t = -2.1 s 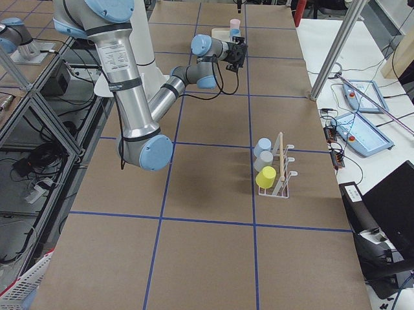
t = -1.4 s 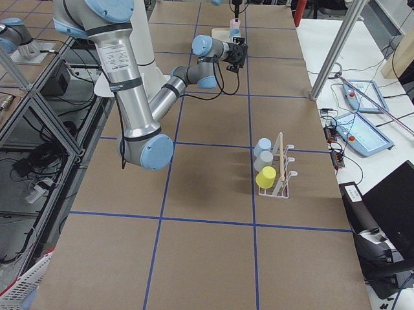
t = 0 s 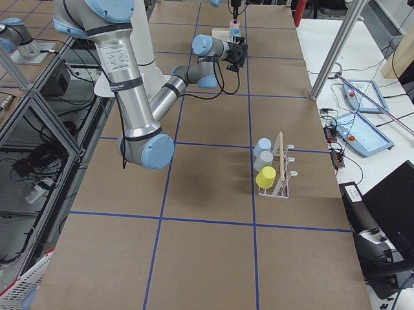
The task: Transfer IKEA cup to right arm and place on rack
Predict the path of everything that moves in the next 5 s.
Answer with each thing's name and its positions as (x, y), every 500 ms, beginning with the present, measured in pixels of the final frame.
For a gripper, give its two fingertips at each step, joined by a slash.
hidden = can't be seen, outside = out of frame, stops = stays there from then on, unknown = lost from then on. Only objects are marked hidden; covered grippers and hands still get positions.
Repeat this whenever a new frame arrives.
pink cup: (235, 26) (241, 14) (247, 1) (253, 7) (259, 13) (252, 20) (242, 19) (235, 18) (231, 23) (228, 27) (228, 28)
robot's left gripper: (235, 21)/(234, 23) (235, 14)/(235, 14) outside outside (257, 11)/(257, 10) (247, 24)/(247, 23) (236, 22)/(236, 22) (231, 22)/(231, 21) (225, 28)/(225, 27) (223, 32)/(223, 32) (223, 33)/(223, 33)
robot's right gripper: (246, 47)/(242, 66) (246, 47)/(242, 65) (246, 45)/(242, 63) (245, 44)/(241, 62) (245, 41)/(240, 59) (242, 35)/(237, 53) (236, 27)/(230, 45) (232, 21)/(226, 39) (232, 22)/(226, 40) stops

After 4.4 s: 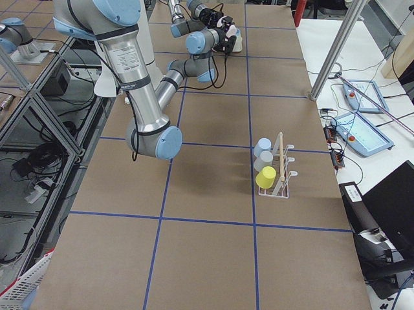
pink cup: (228, 27) (228, 28) (227, 29) (227, 29) (225, 29) (224, 30) (223, 30) (223, 30) (225, 30) (241, 40) (258, 53)
robot's left gripper: (223, 32)/(224, 31) (223, 33)/(223, 33) (223, 33)/(223, 33) (223, 36)/(223, 36) (222, 37)/(222, 37) (221, 38)/(221, 37) (220, 38)/(221, 37) (219, 40)/(221, 37) (216, 45)/(221, 30) (217, 46)/(222, 30) (227, 47)/(229, 36)
robot's right gripper: (233, 23)/(227, 41) (233, 24)/(227, 42) (233, 26)/(227, 43) (232, 26)/(226, 43) (232, 26)/(226, 43) (232, 26)/(226, 43) (232, 26)/(227, 43) (232, 28)/(228, 41) (235, 28)/(231, 41) (249, 34)/(245, 47) (263, 46)/(262, 60)

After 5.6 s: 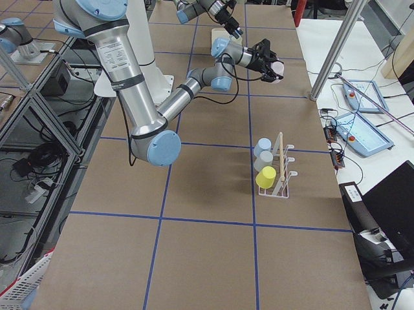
pink cup: (276, 70) (292, 95) (304, 120) (308, 146) (307, 159) (303, 164) (299, 169) (295, 175) (292, 180) stops
robot's left gripper: (239, 38)/(242, 34) (237, 32)/(242, 32) (234, 28)/(239, 30) (234, 27)/(239, 30) (234, 28)/(239, 30) (234, 28)/(239, 30) (234, 28)/(239, 30) (234, 28)/(239, 30) (234, 28)/(238, 30) (232, 24)/(237, 27) (231, 15)/(234, 22)
robot's right gripper: (282, 65)/(282, 77) (299, 84)/(300, 94) (315, 112)/(316, 123) (317, 142)/(320, 153) (314, 152)/(317, 164) (309, 161)/(312, 172) (306, 161)/(309, 173) (305, 164)/(308, 176) (303, 162)/(307, 178) (311, 144)/(317, 162) (315, 105)/(317, 126)

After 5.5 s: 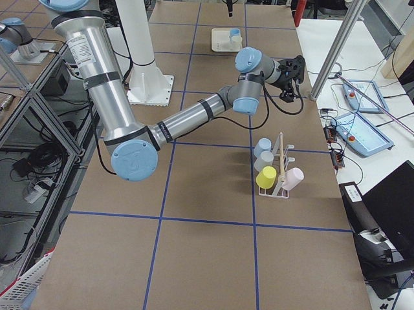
light blue cup: (235, 35) (235, 35) (235, 35) (235, 35) (235, 35) (235, 35) (235, 33) (234, 23) (240, 20) (247, 19) (251, 18)
robot's left gripper: (230, 7)/(231, 14) (234, 10)/(234, 16) (236, 16)/(236, 22) (235, 19)/(237, 25) (234, 23)/(235, 29) (233, 27)/(234, 32) (233, 30)/(233, 31) (233, 18)/(233, 19) (237, 2)/(237, 2) (247, 5)/(247, 5) (247, 18)/(247, 18)
robot's right gripper: (294, 71)/(292, 92) (280, 55)/(276, 76) (266, 46)/(261, 66) (262, 43)/(257, 63) (262, 43)/(257, 63) (262, 43)/(257, 63) (261, 43)/(257, 63) (261, 40)/(257, 60) (260, 40)/(256, 60) (258, 40)/(254, 59) (255, 35)/(250, 55)

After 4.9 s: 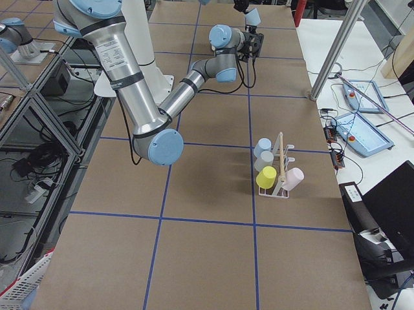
light blue cup: (252, 17) (245, 23) (239, 26) (238, 24) (239, 25) (239, 27) (238, 30) (237, 32) stops
robot's left gripper: (248, 16)/(248, 16) (238, 29)/(238, 28) (231, 33)/(231, 33) (233, 29)/(233, 28) (235, 29)/(235, 28) (235, 32)/(235, 32) (232, 34)/(233, 34) (231, 37)/(232, 37) (230, 39)/(230, 38) stops
robot's right gripper: (256, 36)/(251, 55) (249, 30)/(244, 49) (247, 24)/(240, 43) (247, 22)/(240, 41) (245, 28)/(239, 46) stops

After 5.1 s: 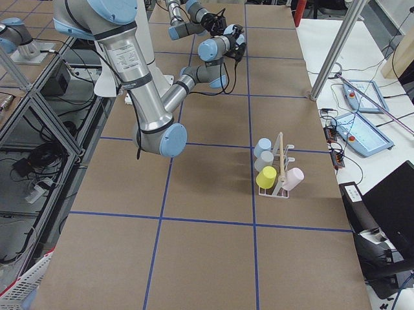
light blue cup: (234, 34) (245, 43) (257, 51) (268, 60) (282, 80) (296, 102) (309, 123) (310, 140) (306, 145) (302, 150) (298, 154)
robot's left gripper: (229, 39)/(229, 39) (227, 45)/(231, 36) (224, 47)/(232, 32) (226, 49)/(230, 37) (226, 50)/(229, 44) (233, 42)/(237, 41) (235, 27)/(239, 29) (234, 17)/(238, 19) stops
robot's right gripper: (242, 30)/(236, 45) (242, 32)/(238, 45) (252, 37)/(248, 50) (274, 54)/(273, 69) (292, 73)/(292, 86) (303, 87)/(304, 99) (315, 115)/(318, 125) (316, 134)/(319, 146) (311, 144)/(315, 155) (308, 148)/(312, 159) (303, 146)/(307, 157)

